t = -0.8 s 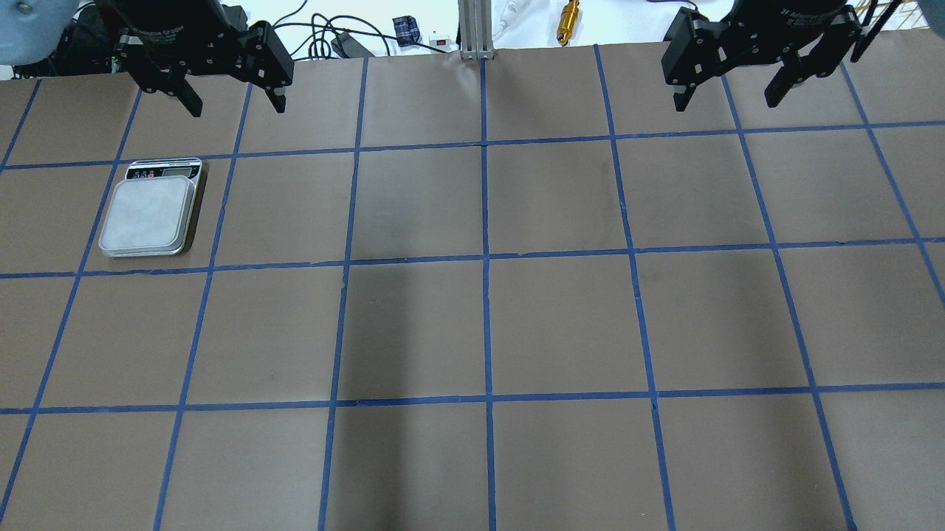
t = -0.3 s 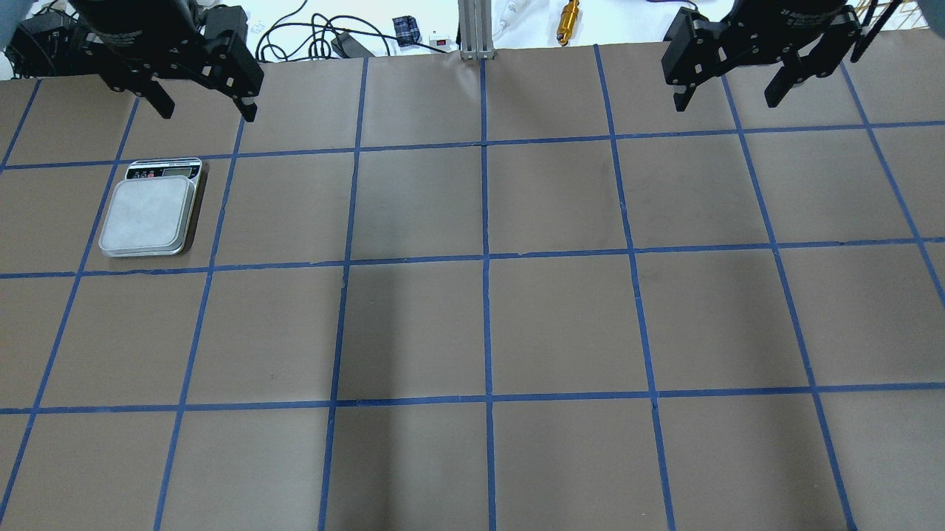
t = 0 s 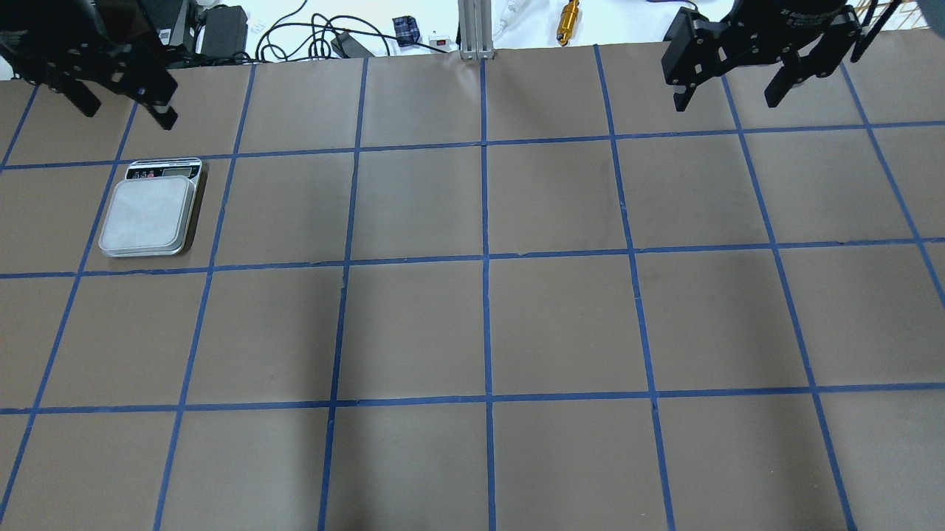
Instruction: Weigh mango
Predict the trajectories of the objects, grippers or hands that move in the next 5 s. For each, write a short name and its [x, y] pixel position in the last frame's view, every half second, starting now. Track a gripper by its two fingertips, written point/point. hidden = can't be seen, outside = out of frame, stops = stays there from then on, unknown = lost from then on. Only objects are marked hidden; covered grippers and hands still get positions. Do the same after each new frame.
left gripper: [92, 114]/[168, 127] [0, 125]/[31, 153] outside outside outside outside outside outside outside outside [4, 168]/[0, 214]

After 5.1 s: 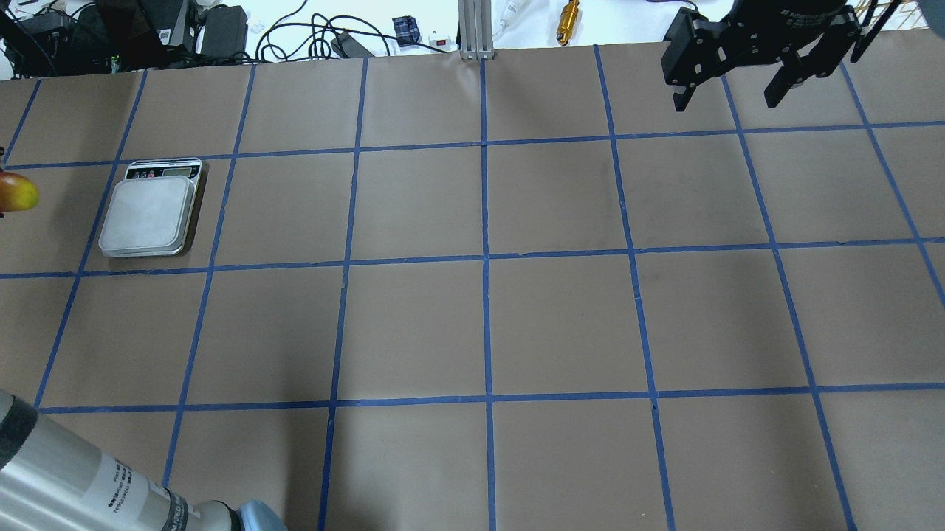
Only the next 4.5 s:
red and yellow mango: [6, 192] [98, 167] [124, 179] [138, 187] stops
left gripper: [4, 168]/[0, 214] [101, 149]/[91, 191] [128, 161]/[119, 202] [143, 168]/[136, 210] [132, 168]/[124, 212] [96, 158]/[83, 207] [43, 171]/[39, 221] [27, 206]/[47, 254] [82, 194]/[139, 223] [167, 184]/[242, 198]

